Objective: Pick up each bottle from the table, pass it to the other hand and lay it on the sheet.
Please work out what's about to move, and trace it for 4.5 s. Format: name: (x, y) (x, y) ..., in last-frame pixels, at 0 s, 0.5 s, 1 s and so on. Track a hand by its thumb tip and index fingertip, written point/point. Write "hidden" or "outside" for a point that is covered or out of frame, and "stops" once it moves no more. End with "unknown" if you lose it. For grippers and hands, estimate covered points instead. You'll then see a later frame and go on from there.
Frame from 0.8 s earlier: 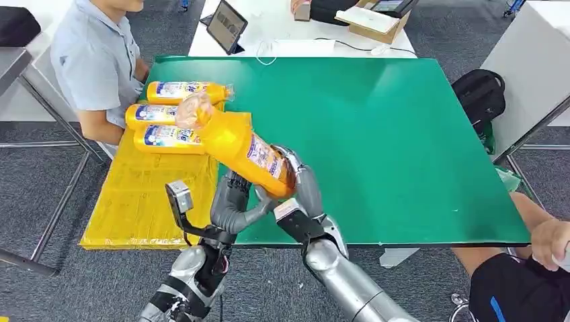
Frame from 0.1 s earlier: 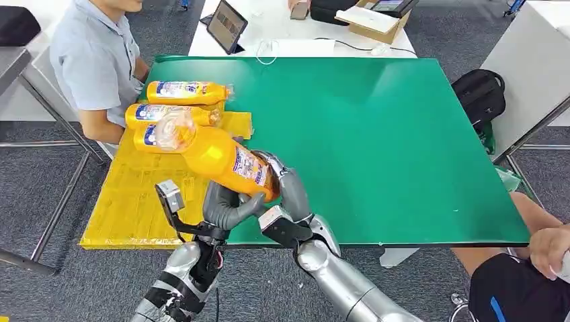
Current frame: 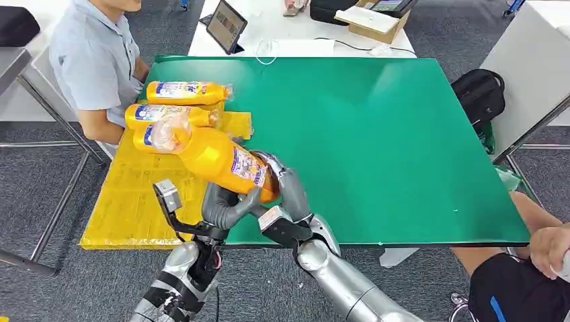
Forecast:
orange detergent bottle: (217, 159) (217, 160) (218, 158) (223, 153) (226, 149) (221, 145) (214, 145) (201, 162) (210, 185) (213, 189)
white tissue: (566, 267) (565, 259) (564, 243) (559, 210) (554, 185) (556, 182) (556, 180) (555, 184) (553, 185) (558, 196)
left robot hand: (259, 189)/(238, 139) (253, 189)/(232, 143) (250, 187)/(228, 145) (252, 182)/(228, 146) (247, 177)/(225, 143) (227, 169)/(209, 135) (210, 166)/(195, 132) (204, 177)/(191, 148) (208, 195)/(202, 160) (217, 204)/(199, 159)
right robot hand: (245, 198)/(250, 151) (242, 209)/(248, 148) (241, 215)/(253, 145) (247, 209)/(268, 141) (267, 197)/(287, 135) (299, 182)/(320, 122) (325, 170)/(347, 113) (326, 171)/(347, 116) (324, 173)/(342, 122) (325, 176)/(342, 126)
human hand on the right: (551, 276)/(559, 269) (551, 265)/(560, 256) (550, 248)/(560, 237) (549, 214)/(551, 206) (550, 184)/(540, 183) (556, 178)/(544, 178) (559, 175)/(546, 175) (555, 180)/(541, 182) (550, 183)/(536, 185) (561, 188)/(550, 187)
human hand on the left: outside outside outside outside outside outside (497, 289)/(473, 293) (490, 297)/(460, 297) (504, 302)/(472, 300) outside

